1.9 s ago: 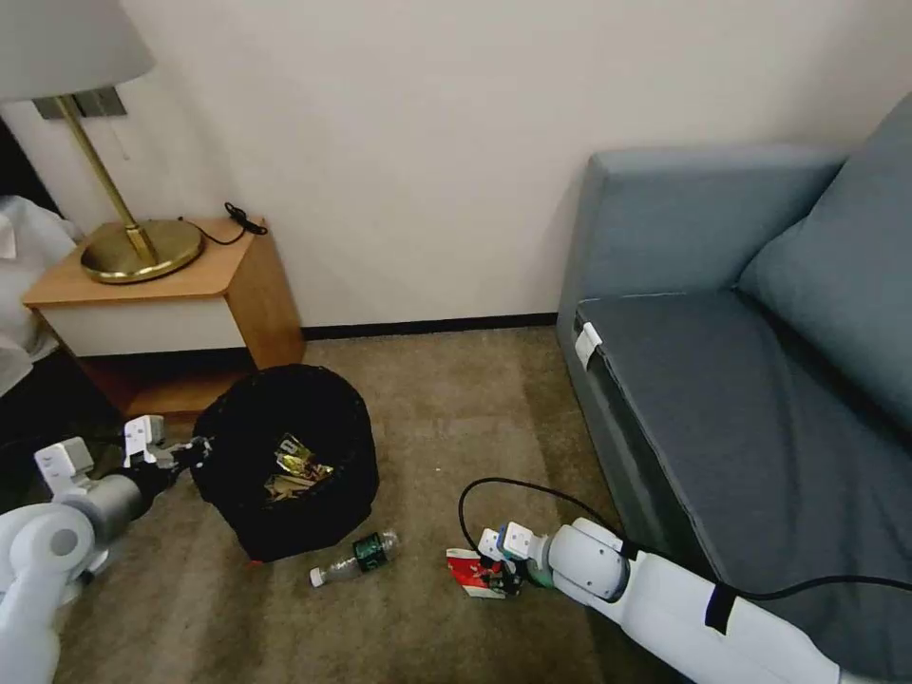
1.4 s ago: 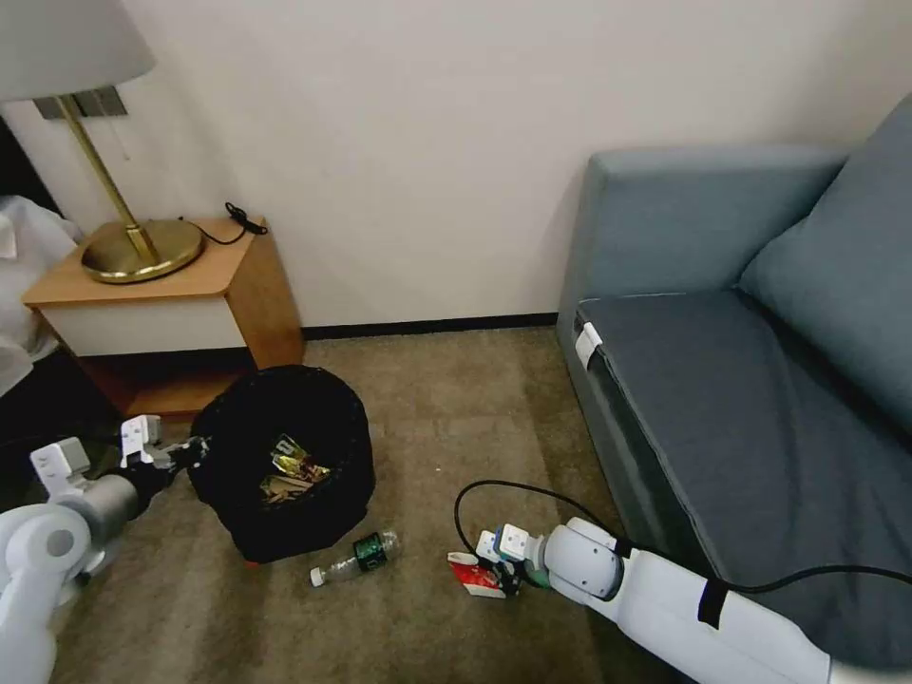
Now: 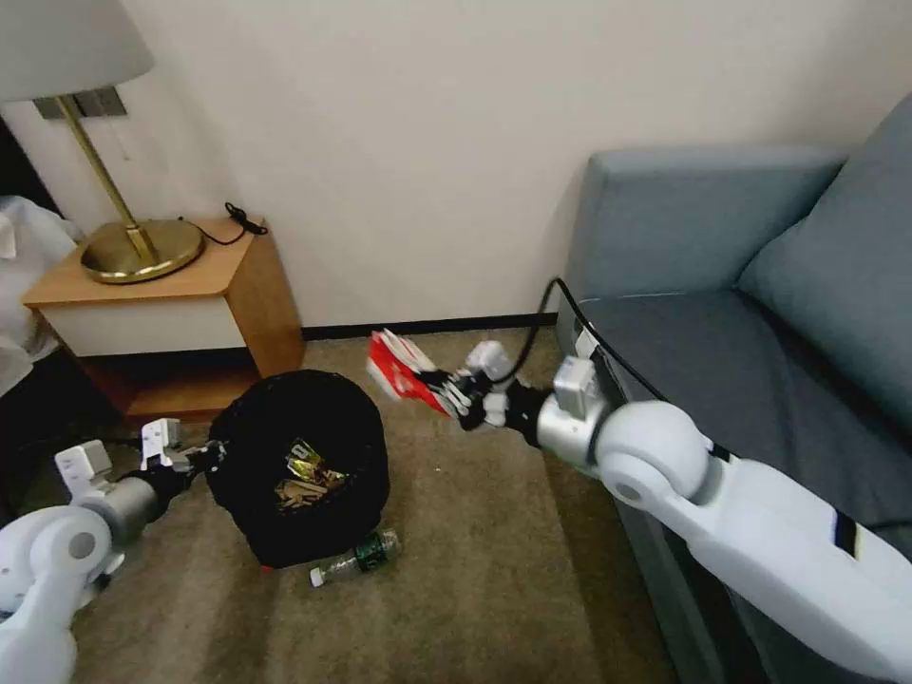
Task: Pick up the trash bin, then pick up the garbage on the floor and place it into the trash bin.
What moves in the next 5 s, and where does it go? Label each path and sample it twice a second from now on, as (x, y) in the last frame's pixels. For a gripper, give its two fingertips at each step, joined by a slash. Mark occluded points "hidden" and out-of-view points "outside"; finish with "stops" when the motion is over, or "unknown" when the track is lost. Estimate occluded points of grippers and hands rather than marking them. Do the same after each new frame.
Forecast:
black-lined trash bin: (299, 467) (303, 468) (305, 469) (304, 469) (294, 465) (272, 457) stops
red and white wrapper: (409, 372) (334, 383) (317, 457) (331, 473) (325, 466) (305, 457) stops
plastic bottle with green label: (356, 559) (356, 559) (356, 559) (356, 559) (365, 557) (368, 557) (368, 557) (368, 557) (368, 557) (368, 555) (382, 548)
robot's left gripper: (233, 436)/(236, 435) (240, 437)/(244, 436) (241, 437)/(244, 436) (241, 437)/(244, 436) (238, 436)/(241, 435) (202, 427)/(205, 426) stops
robot's right gripper: (424, 379)/(424, 379) (337, 389)/(337, 389) (318, 389)/(310, 401) (346, 377)/(313, 419) (374, 377)/(328, 429) (452, 442)/(423, 495) (415, 495)/(398, 551) (407, 504)/(394, 558) (398, 515)/(387, 569) (398, 530)/(391, 563) (402, 545)/(400, 554)

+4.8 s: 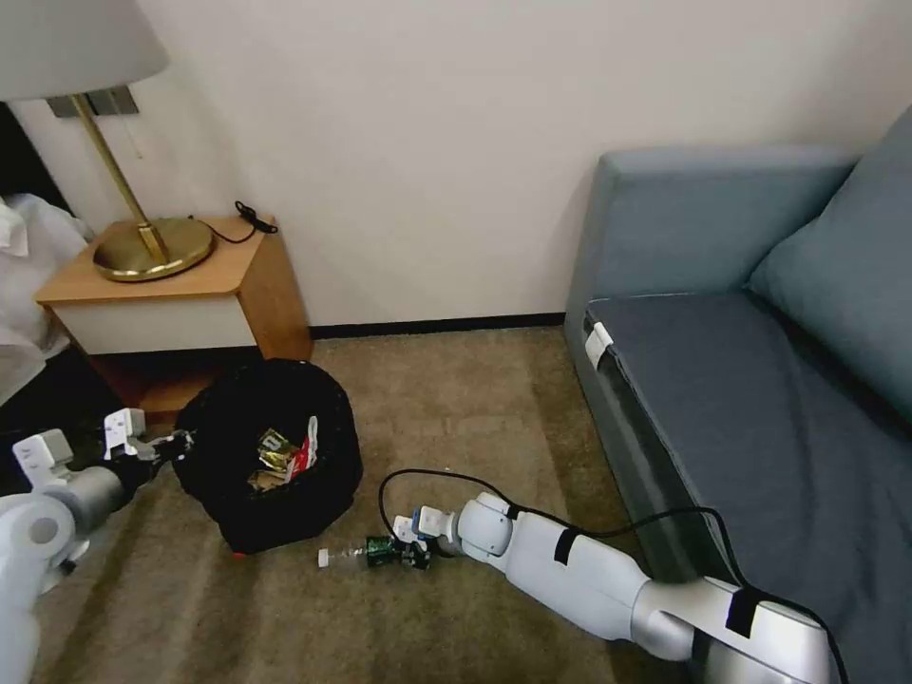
black-lined trash bin: (269, 455) (272, 455) (280, 457) (298, 464) (322, 473) (326, 474) (319, 482) (293, 501) (271, 517) (264, 524) (256, 532)
red and white wrapper: (304, 455) (306, 455) (313, 456) (330, 465) (352, 475) (357, 477) (351, 485) (327, 500) (307, 513) (302, 518) (298, 523)
plastic bottle with green label: (368, 553) (403, 542) (442, 498) (413, 413) (343, 376) (341, 431) (329, 473) (305, 493) (284, 510) (280, 516) (276, 522)
robot's left gripper: (202, 427)/(205, 425) (206, 427)/(209, 426) (212, 428)/(215, 427) (234, 433)/(237, 431) (262, 439)/(266, 437) (266, 441)/(269, 439) (256, 442)/(259, 441) (217, 471)/(220, 469) (204, 494)/(208, 492) (195, 502)/(213, 493) (149, 516)/(200, 494)
robot's right gripper: (397, 538)/(394, 555) (430, 539)/(428, 547) (480, 508)/(478, 515) (449, 429)/(444, 435) (370, 391)/(365, 398) (373, 398)/(349, 432) (398, 390)/(356, 447) (416, 409)/(373, 465) (416, 425)/(372, 482) stops

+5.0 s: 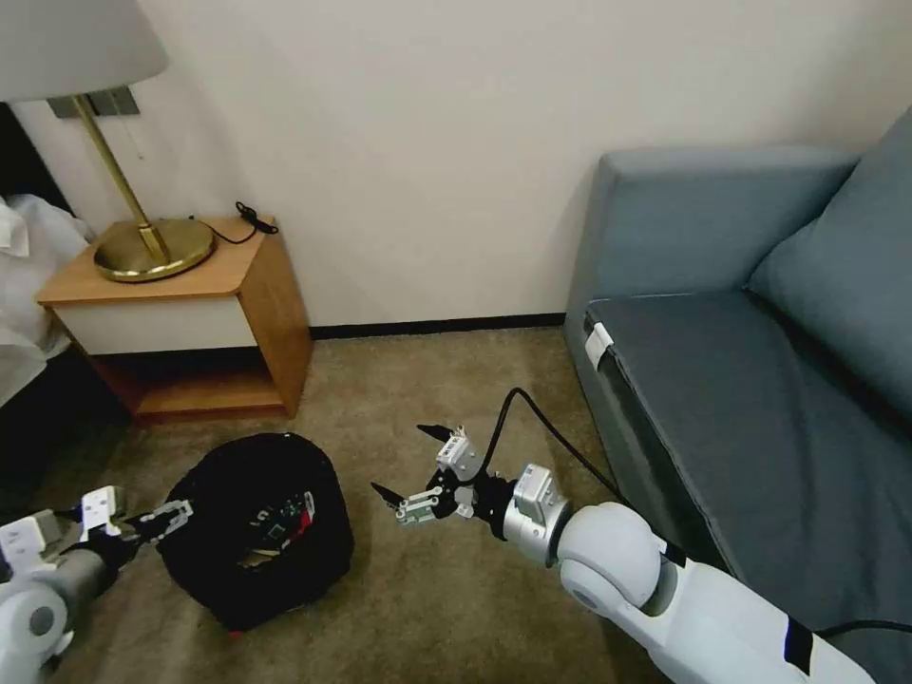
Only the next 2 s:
robot's left gripper: (149, 516)/(200, 494) (98, 436)/(172, 424) (162, 412)/(245, 412) (195, 434)/(283, 436) (207, 448)/(292, 449)
robot's right gripper: (421, 428)/(376, 485) (449, 399)/(397, 445) (579, 384)/(508, 414) (629, 413)/(546, 431) (626, 413)/(543, 428)

